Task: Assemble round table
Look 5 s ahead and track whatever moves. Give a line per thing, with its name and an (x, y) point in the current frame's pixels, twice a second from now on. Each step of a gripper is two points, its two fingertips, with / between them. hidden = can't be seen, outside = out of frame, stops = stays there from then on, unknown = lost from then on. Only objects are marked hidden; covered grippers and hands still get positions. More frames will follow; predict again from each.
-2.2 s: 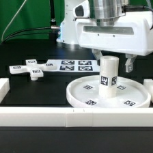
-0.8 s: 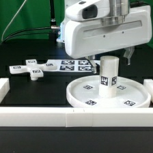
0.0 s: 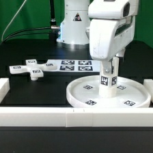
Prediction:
gripper: (110, 73)/(118, 65) (114, 74)/(113, 65) (117, 75)/(107, 65) (115, 74)/(107, 67) (113, 73)/(109, 67) (110, 73)/(113, 67) (105, 72)/(116, 68) (103, 70)/(119, 69) (100, 70)/(118, 70) (101, 69)/(117, 72) (101, 68)/(128, 71)

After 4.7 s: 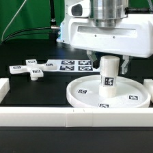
gripper: (101, 69)/(117, 72) (99, 64)/(127, 66) (97, 62)/(124, 63) (83, 62)/(110, 61) (82, 64)/(105, 60) (81, 64)/(98, 59) (47, 64)/(63, 58) (43, 65)/(59, 58) (29, 63)/(43, 57) (27, 64)/(41, 57) (26, 68)/(40, 61)

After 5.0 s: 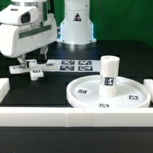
white cross-shaped table base: (33, 69) (33, 69) (33, 69) (33, 69) (33, 68) (34, 68) (45, 63) (71, 52) (93, 44) (100, 43) (105, 39)
gripper: (26, 68)/(40, 61) (25, 68)/(39, 61) (26, 69)/(40, 62) (26, 70)/(40, 63) (26, 73)/(40, 65) (27, 74)/(39, 67) (30, 71)/(40, 66) (53, 55)/(65, 51) (87, 48)/(101, 44) (91, 49)/(105, 45) (101, 41)/(115, 37)

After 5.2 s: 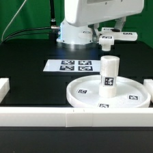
white cross-shaped table base: (107, 37) (111, 42) (111, 46) (111, 50) (110, 53) (110, 54) stops
gripper: (100, 41)/(114, 37) (105, 46)/(119, 41) (104, 52)/(118, 47) (103, 56)/(117, 51) (103, 59)/(116, 54) (103, 59)/(116, 54) (103, 59)/(116, 54) (101, 58)/(120, 55) (101, 57)/(121, 57) (102, 57)/(120, 58) (105, 56)/(116, 59)

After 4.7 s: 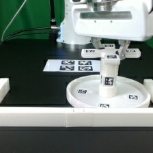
gripper: (103, 56)/(119, 58) (106, 56)/(115, 59) (110, 56)/(112, 59) (111, 43)/(118, 46) (109, 46)/(128, 47) (107, 46)/(135, 44) (107, 47)/(138, 43) (110, 47)/(137, 42) (116, 48)/(130, 42) (119, 47)/(125, 42) (117, 52)/(113, 46)

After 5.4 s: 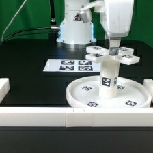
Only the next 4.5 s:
white cylindrical table leg: (109, 77) (109, 77) (109, 77) (108, 76) (106, 75) (106, 75) (108, 75) stops
white cross-shaped table base: (111, 56) (111, 56) (111, 56) (109, 55) (108, 55) (108, 55) (110, 55) stops
gripper: (114, 54)/(110, 47) (114, 58)/(110, 50) (112, 62)/(109, 53) (110, 60)/(109, 55) (102, 60)/(112, 55) (100, 60)/(115, 56) (100, 59)/(120, 57) (101, 57)/(119, 58) (103, 57)/(118, 59) (104, 57)/(117, 59)

